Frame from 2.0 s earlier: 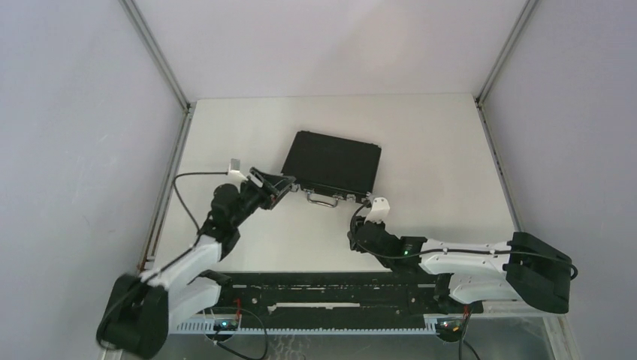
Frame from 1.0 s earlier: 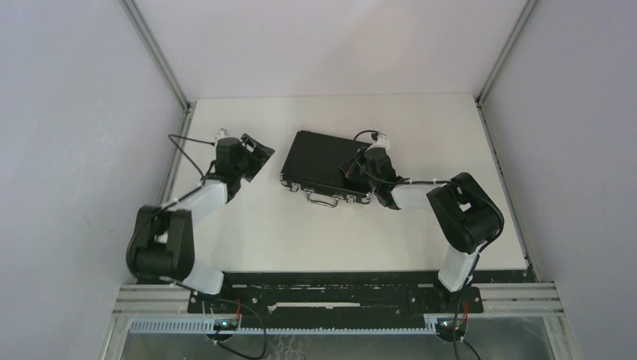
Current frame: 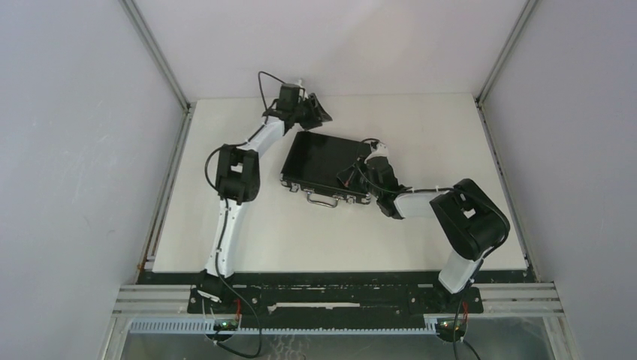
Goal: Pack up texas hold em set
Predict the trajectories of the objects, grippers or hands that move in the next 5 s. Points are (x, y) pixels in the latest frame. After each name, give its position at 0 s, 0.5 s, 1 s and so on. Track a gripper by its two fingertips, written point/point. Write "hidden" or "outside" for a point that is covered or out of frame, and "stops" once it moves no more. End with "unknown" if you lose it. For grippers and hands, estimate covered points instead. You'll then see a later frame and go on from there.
black poker set case: (330, 167) (330, 167) (330, 167) (330, 174) (333, 190) stops
robot's left gripper: (321, 124)/(330, 119) (310, 133)/(319, 130) (305, 129)/(318, 124) (301, 136)/(314, 135) (291, 162)/(308, 163) (279, 148)/(305, 144) (313, 181)/(313, 181) (331, 192)/(331, 192) stops
robot's right gripper: (338, 175)/(338, 175) (342, 186)/(342, 186) (350, 194)/(350, 194) (353, 193)/(353, 193) (354, 194)/(354, 194) (359, 199)/(359, 199) (373, 210)/(373, 210) (373, 199)/(373, 199) (377, 227)/(377, 227) (377, 193)/(377, 193) (375, 229)/(375, 229)

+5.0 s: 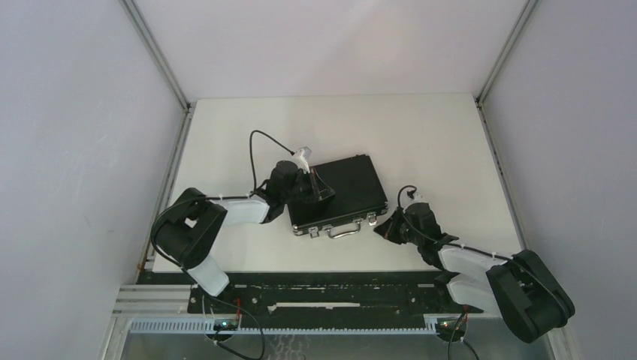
robot's left gripper: (334, 193)/(334, 193) (333, 193)/(333, 193) (316, 196)/(316, 196) (314, 196)/(314, 196) (314, 195)/(314, 195) (314, 194)/(314, 194) (310, 195)/(310, 195) (311, 195)/(311, 195) (311, 195)/(311, 195) (310, 195)/(310, 195) (296, 195)/(296, 195)
robot's right gripper: (375, 229)/(375, 229) (369, 200)/(369, 200) (319, 205)/(319, 205) (303, 237)/(303, 237) (305, 225)/(305, 225) (311, 242)/(311, 242) (336, 210)/(336, 210) (375, 228)/(375, 228) (373, 224)/(373, 224) (369, 216)/(369, 216) (382, 204)/(382, 204)

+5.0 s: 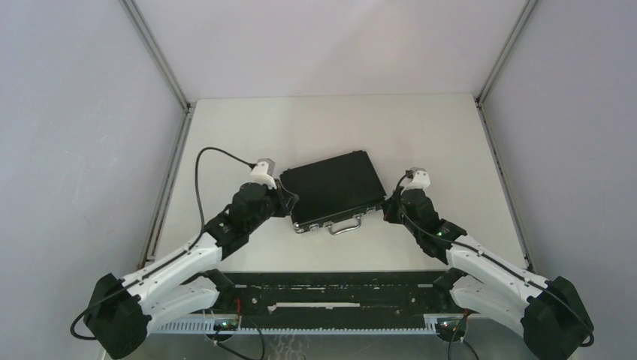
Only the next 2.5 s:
robot's left gripper: (297, 196)/(297, 196) (294, 200)/(294, 200) (295, 203)/(295, 203) (313, 231)/(313, 231) (283, 219)/(283, 219) (260, 203)/(284, 198)
robot's right gripper: (382, 204)/(382, 204) (378, 214)/(378, 214) (379, 197)/(379, 197) (390, 191)/(390, 191) (388, 192)/(388, 192) (380, 190)/(400, 195)

